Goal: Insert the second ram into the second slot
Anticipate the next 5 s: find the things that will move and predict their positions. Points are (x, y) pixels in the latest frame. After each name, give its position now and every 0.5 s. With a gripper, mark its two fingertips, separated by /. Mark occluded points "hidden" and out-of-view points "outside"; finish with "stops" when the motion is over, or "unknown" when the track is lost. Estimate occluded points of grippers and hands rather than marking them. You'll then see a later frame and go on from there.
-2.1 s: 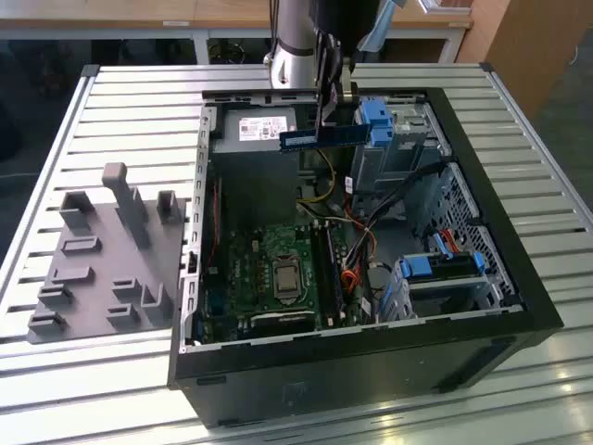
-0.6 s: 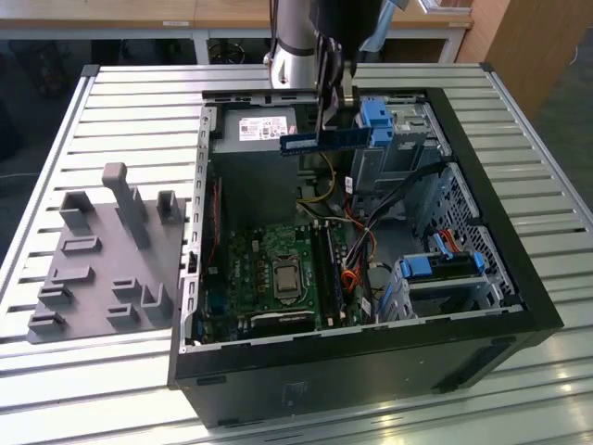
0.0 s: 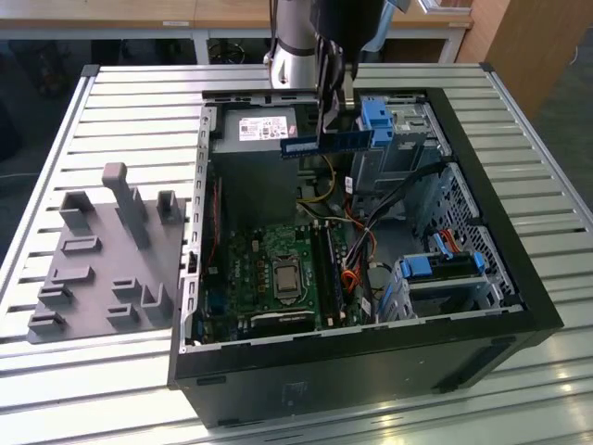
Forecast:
blue RAM stick: (326, 145) (326, 146) (326, 147) (326, 147) (327, 152) (328, 156) (328, 157) (329, 159) stops
gripper: (321, 171)/(321, 173) (321, 172)/(322, 174) (321, 173)/(322, 175) (321, 173)/(322, 175) (323, 179)/(323, 181) (323, 180)/(323, 182) (323, 182)/(324, 184) stops

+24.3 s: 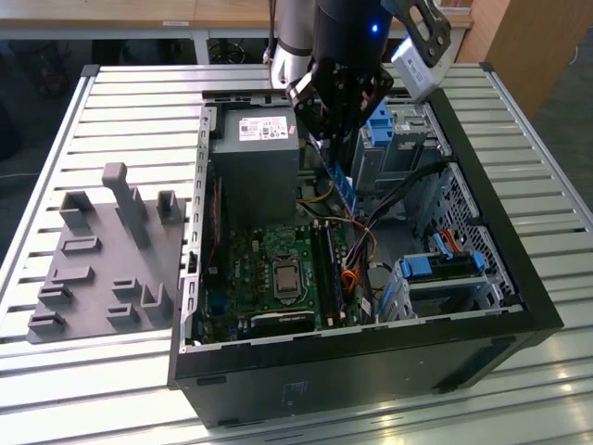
blue RAM stick: (332, 168) (332, 169) (332, 169) (332, 170) (331, 171) (331, 171) (331, 173) (331, 175) (331, 177) stops

